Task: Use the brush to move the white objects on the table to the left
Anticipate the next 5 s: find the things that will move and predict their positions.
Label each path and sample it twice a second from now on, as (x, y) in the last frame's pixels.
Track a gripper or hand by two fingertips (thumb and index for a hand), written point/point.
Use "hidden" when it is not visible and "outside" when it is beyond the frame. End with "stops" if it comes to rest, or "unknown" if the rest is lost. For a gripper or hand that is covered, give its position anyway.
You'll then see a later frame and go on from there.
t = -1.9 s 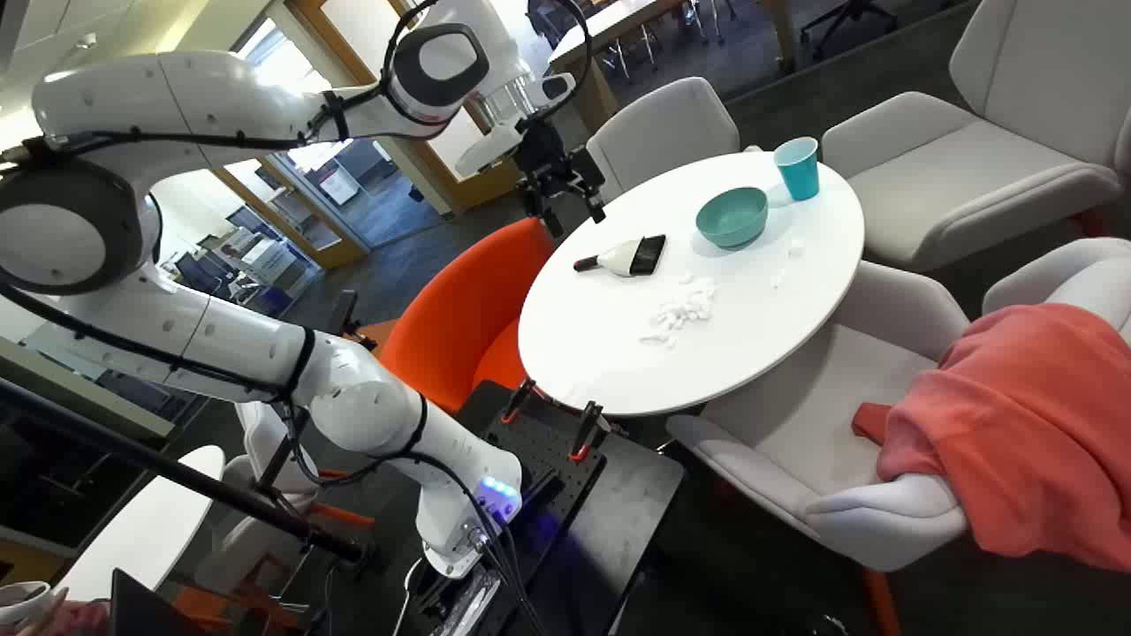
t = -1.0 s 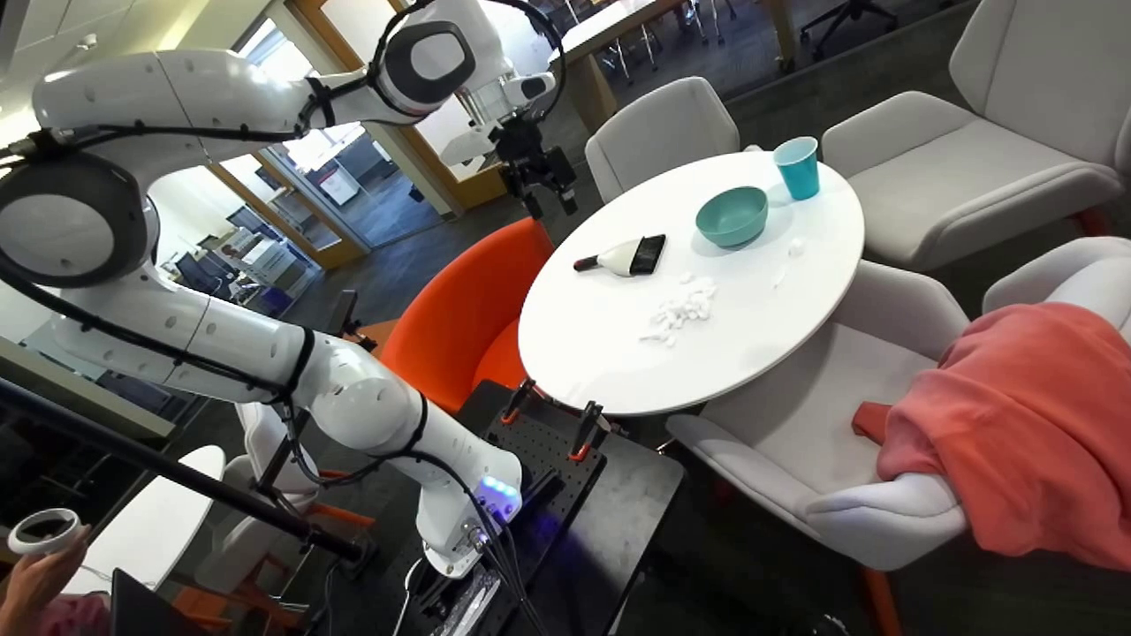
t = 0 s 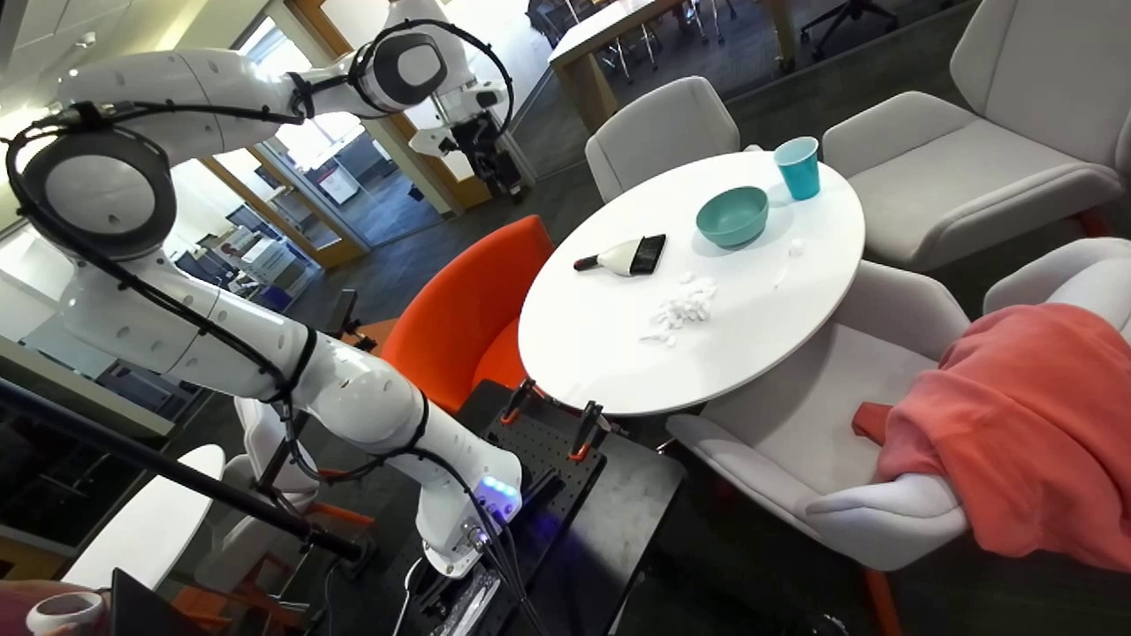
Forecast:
white ring-shaped VR controller: (65, 620) (118, 570) (110, 564) (31, 625) (80, 611) (62, 608) (45, 605) (30, 603) (51, 614) (63, 616) (65, 615)
human hand: outside (110, 575)/(123, 584) (113, 567)/(133, 571) outside (74, 618)/(95, 624) (61, 616)/(84, 617) (48, 614)/(73, 610) (35, 611)/(62, 604) outside outside outside
gripper: (520, 203)/(500, 196) (516, 210)/(505, 196) (525, 216)/(521, 203) (527, 215)/(519, 203) (531, 217)/(530, 201) (553, 231)/(559, 211) (566, 237)/(571, 219) (565, 245)/(573, 226) (573, 258)/(583, 237) (590, 260)/(599, 238) (591, 260)/(600, 239)

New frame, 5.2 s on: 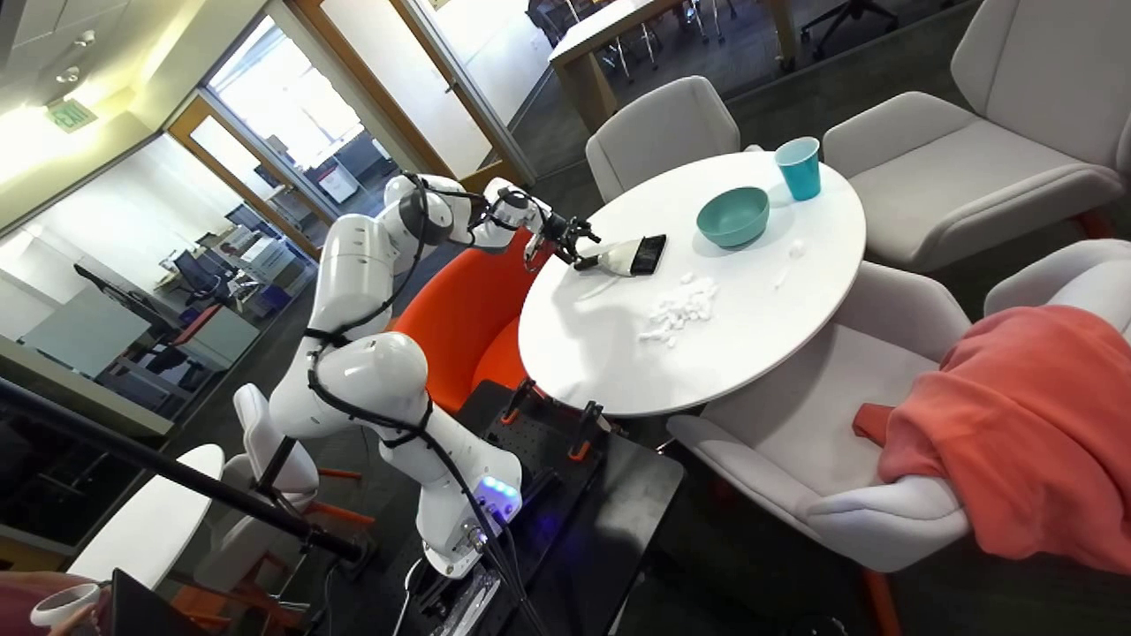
white brush with black bristles: (626, 258) (626, 258) (626, 258) (625, 254) (624, 247) (626, 241) (630, 241) (637, 249) (648, 254) (660, 256) (668, 262)
white ring-shaped VR controller: (65, 615) (68, 616) (68, 618) (47, 615) (14, 611) hidden hidden hidden hidden hidden hidden
gripper: (589, 261)/(599, 241) (590, 264)/(598, 243) (593, 264)/(600, 247) (597, 261)/(601, 253) (595, 257)/(599, 249) (590, 243)/(595, 235) (596, 245)/(600, 237) (599, 251)/(603, 243) (615, 251)/(620, 241) (615, 245)/(621, 233) (622, 251)/(628, 239)

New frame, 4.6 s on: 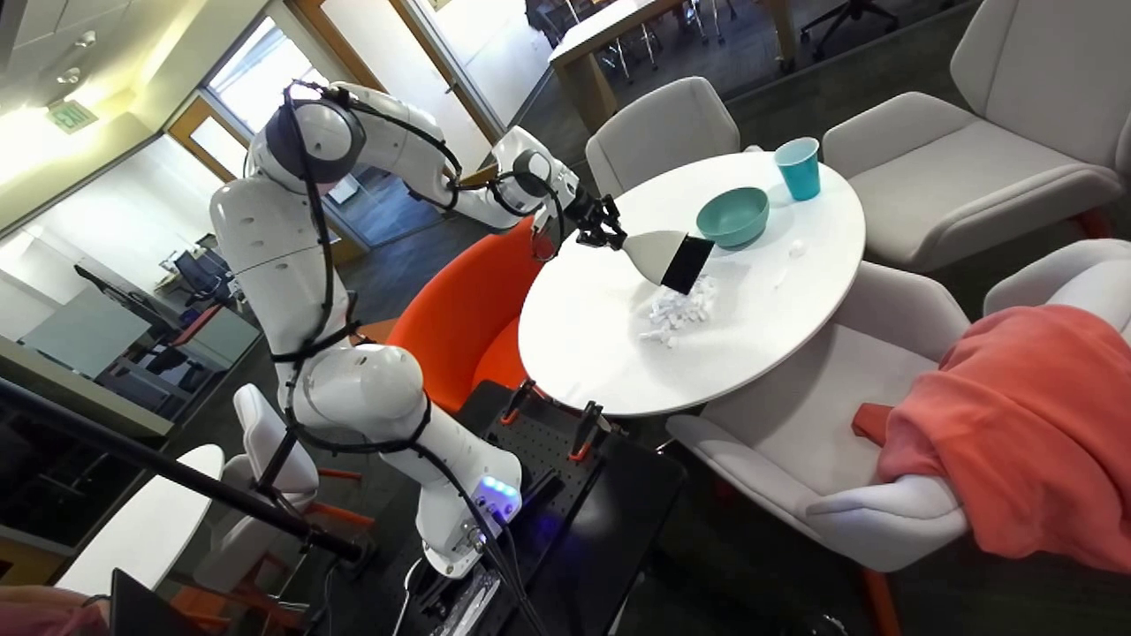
white brush with black bristles: (663, 256) (670, 263) (681, 272) (687, 281) (673, 286) (642, 284) (619, 280) (597, 276) (635, 277) (677, 279) (695, 306)
pile of small white pieces: (679, 309) (679, 310) (679, 311) (678, 312) (671, 314) (651, 318) (636, 316) (621, 315) stops
gripper: (618, 246)/(624, 235) (620, 252)/(627, 240) (635, 256)/(642, 245) (644, 265)/(652, 254) (631, 267)/(638, 256) (599, 270)/(605, 260) (567, 271)/(571, 262) (557, 265)/(562, 255) (582, 241)/(588, 229) (630, 248)/(639, 236) (651, 278)/(663, 267)

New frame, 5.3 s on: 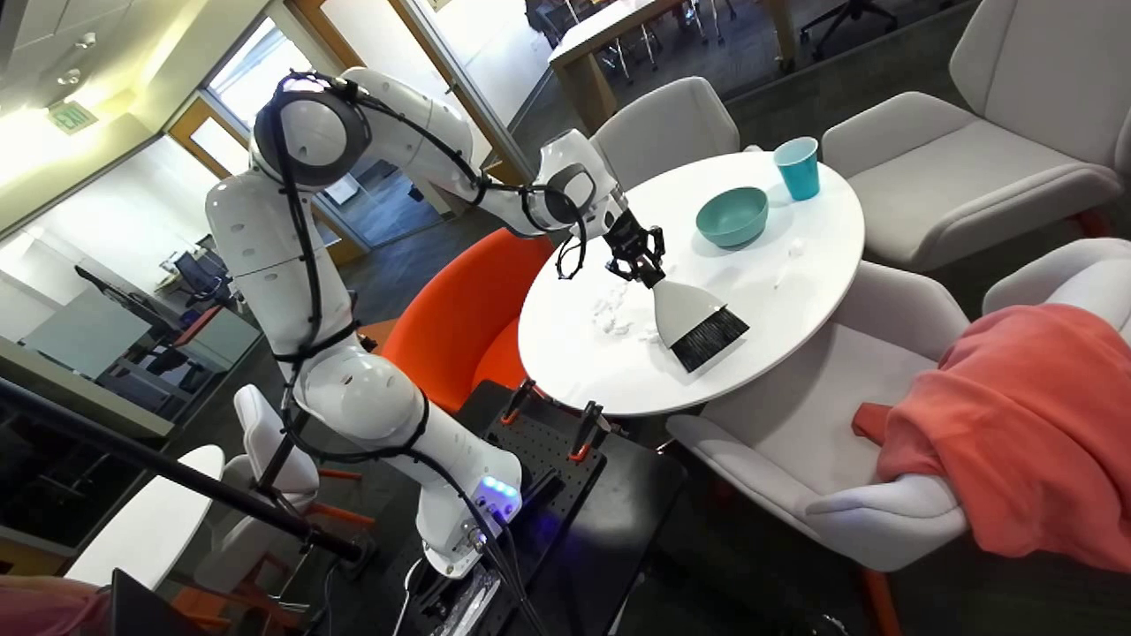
white brush with black bristles: (695, 318) (680, 316) (656, 306) (623, 296) (588, 291) (592, 277) (616, 257) (637, 245) (639, 248) (638, 255) (622, 259)
pile of small white pieces: (624, 316) (624, 316) (620, 316) (612, 316) (601, 314) stops
gripper: (650, 285)/(663, 275) (640, 285)/(652, 275) (614, 279)/(623, 269) (583, 276)/(590, 266) (550, 274)/(556, 265) (548, 267)/(553, 257) (575, 242)/(581, 231) (597, 233)/(602, 221) (600, 238)/(604, 228) (602, 245)/(604, 235) (591, 250)/(593, 241)

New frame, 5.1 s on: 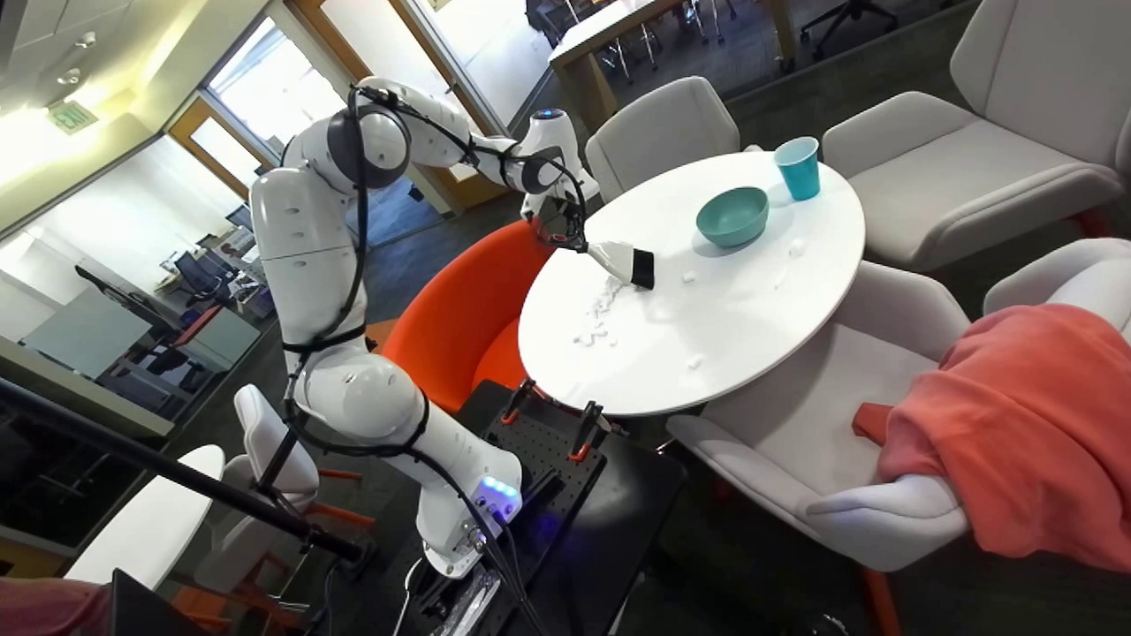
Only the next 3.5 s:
white brush with black bristles: (617, 260) (607, 254) (598, 248) (613, 243) (677, 240) (717, 268) (740, 286) (749, 295)
gripper: (583, 250)/(584, 242) (550, 259)/(551, 251) (547, 251)/(547, 242) (571, 236)/(574, 226) (630, 235)/(635, 223) (670, 260)/(677, 247) (695, 283)/(704, 271) (695, 293)/(702, 283)

